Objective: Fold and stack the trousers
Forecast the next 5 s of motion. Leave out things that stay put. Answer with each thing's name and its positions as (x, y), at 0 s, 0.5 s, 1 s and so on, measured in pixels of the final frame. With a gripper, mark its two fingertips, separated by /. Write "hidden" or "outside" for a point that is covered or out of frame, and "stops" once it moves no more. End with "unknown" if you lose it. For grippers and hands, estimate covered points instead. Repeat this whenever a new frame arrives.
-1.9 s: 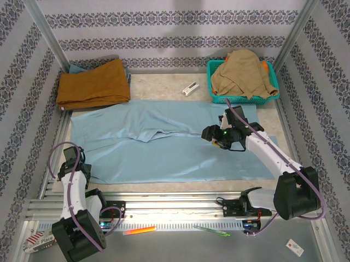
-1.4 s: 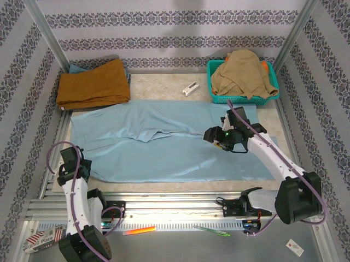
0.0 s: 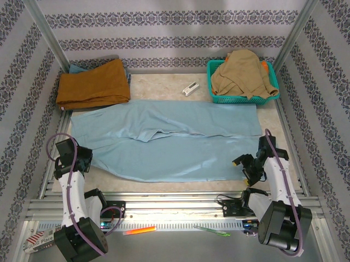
light blue trousers: (170, 142) (170, 142) (170, 139) (169, 135) (173, 142) (165, 143) (158, 140) (154, 140) stops
robot's left gripper: (88, 155)/(88, 155) (88, 153)/(88, 153) (83, 142)/(83, 142) (72, 128)/(72, 128) (61, 132)/(61, 132) (66, 140)/(66, 140) (66, 129)/(66, 129) (76, 131)/(87, 115) (110, 160)/(124, 148) (92, 154)/(103, 139) (118, 139)/(132, 128)
robot's right gripper: (235, 166)/(244, 180) (233, 172)/(236, 179) (236, 161)/(236, 161) (244, 142)/(244, 142) (245, 139)/(245, 139) (240, 130)/(240, 130) (224, 102)/(228, 104) (222, 110)/(231, 114) (195, 139)/(203, 141) (205, 133)/(213, 137) (235, 132)/(243, 138)

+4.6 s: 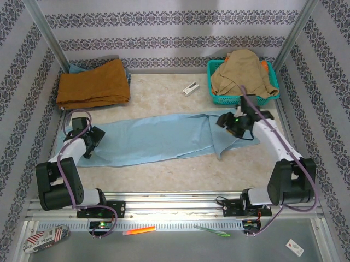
robot's left gripper: (90, 150)/(100, 135) (130, 142)/(144, 133) (135, 150)/(149, 143) (131, 154)/(145, 148) (133, 155)/(149, 150) (133, 156)/(148, 150) (132, 155)/(148, 150) (132, 155)/(148, 150) (132, 153)/(147, 148) (132, 155)/(148, 150) (138, 152)/(153, 146)
robot's right gripper: (218, 125)/(226, 131) (235, 132)/(241, 138) (240, 135)/(240, 135) (256, 108)/(257, 108) (250, 116)/(259, 122) (253, 140)/(258, 147) (254, 142)/(254, 142) (259, 132)/(259, 132) (261, 141)/(261, 141) (254, 141)/(260, 150) (235, 141)/(241, 149)

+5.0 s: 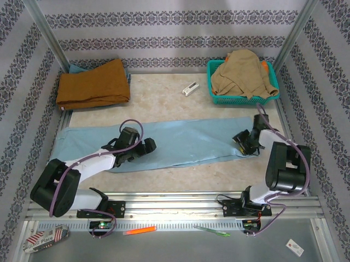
light blue trousers: (155, 144) (157, 143) (166, 141) (165, 141) (153, 138) (153, 137) (152, 137) (152, 138) (156, 136) (147, 136) (138, 136)
robot's left gripper: (138, 152)/(153, 146) (144, 150)/(157, 143) (145, 147)/(159, 141) (147, 144)/(161, 139) (131, 139)/(144, 131) (149, 139)/(165, 135) (146, 139)/(160, 134) (143, 132)/(157, 125) (140, 132)/(154, 126) (121, 143)/(137, 135) (111, 150)/(126, 140)
robot's right gripper: (235, 141)/(240, 149) (245, 140)/(248, 149) (246, 127)/(250, 137) (218, 137)/(224, 144) (225, 131)/(231, 138) (243, 126)/(254, 134) (246, 137)/(257, 145) (250, 140)/(250, 140) (255, 129)/(255, 129) (236, 114)/(236, 114) (180, 117)/(180, 117)

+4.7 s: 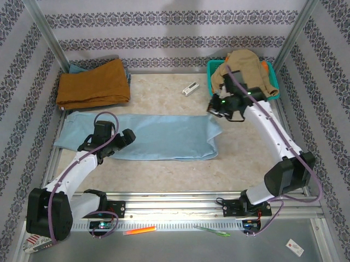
light blue trousers: (140, 136) (136, 136) (132, 136) (129, 136) (129, 136) (129, 136) (127, 137) (149, 137) (171, 137) (181, 136) (181, 136)
robot's left gripper: (117, 146)/(132, 136) (111, 153)/(126, 142) (112, 154)/(127, 143) (110, 151)/(125, 140) (128, 140)/(142, 133) (135, 144)/(141, 142) (130, 146)/(146, 141) (119, 129)/(136, 121) (120, 135)/(137, 127) (126, 130)/(143, 122) (123, 138)/(138, 129)
robot's right gripper: (210, 111)/(210, 111) (163, 118)/(163, 118) (148, 125)/(148, 125) (131, 122)/(142, 127) (179, 121)/(191, 126) (187, 138)/(198, 143) (194, 143)/(194, 143) (208, 137)/(208, 137) (246, 129)/(247, 129) (236, 123)/(245, 127) (211, 134)/(218, 138)

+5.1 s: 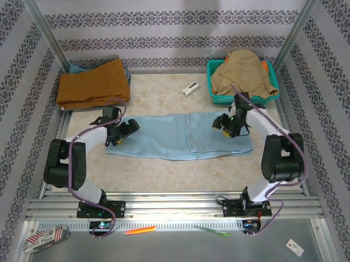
light blue trousers: (181, 136) (181, 136) (182, 135) (185, 134) (179, 134) (169, 136) (159, 136) (153, 137) stops
robot's left gripper: (122, 138)/(136, 128) (111, 144)/(125, 132) (113, 148)/(125, 135) (109, 149)/(122, 136) (111, 153)/(124, 140) (113, 153)/(116, 150) (113, 153)/(115, 151) (113, 154)/(115, 151) (109, 151)/(119, 142) (120, 157)/(131, 152) (117, 137)/(132, 132)
robot's right gripper: (215, 128)/(223, 134) (246, 129)/(257, 138) (246, 140)/(246, 141) (247, 119)/(247, 119) (238, 107)/(238, 107) (176, 102)/(176, 102) (135, 130)/(135, 130) (123, 139)/(125, 139) (133, 135)/(144, 135) (181, 140)/(193, 143) (183, 146)/(195, 148)

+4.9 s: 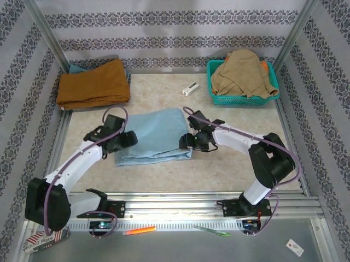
light blue trousers: (154, 138) (153, 137) (152, 136) (150, 143) (149, 150) (149, 151) (149, 151) (152, 149) (159, 144) (171, 137) (174, 135)
robot's left gripper: (118, 146)/(133, 140) (124, 135)/(136, 131) (140, 124)/(140, 124) (129, 138)/(129, 138) (122, 160)/(124, 160) (109, 162)/(120, 155) (122, 161)/(125, 160) (131, 167)/(132, 167) (141, 144)/(141, 144) (164, 119)/(164, 119) (154, 121)/(162, 120)
robot's right gripper: (183, 147)/(195, 149) (184, 144)/(196, 147) (183, 145)/(195, 148) (182, 145)/(194, 147) (183, 145)/(194, 148) (186, 149)/(197, 151) (169, 127)/(174, 128) (167, 133)/(169, 133) (188, 139)/(189, 139) (192, 160)/(193, 160) (184, 162)/(186, 162)

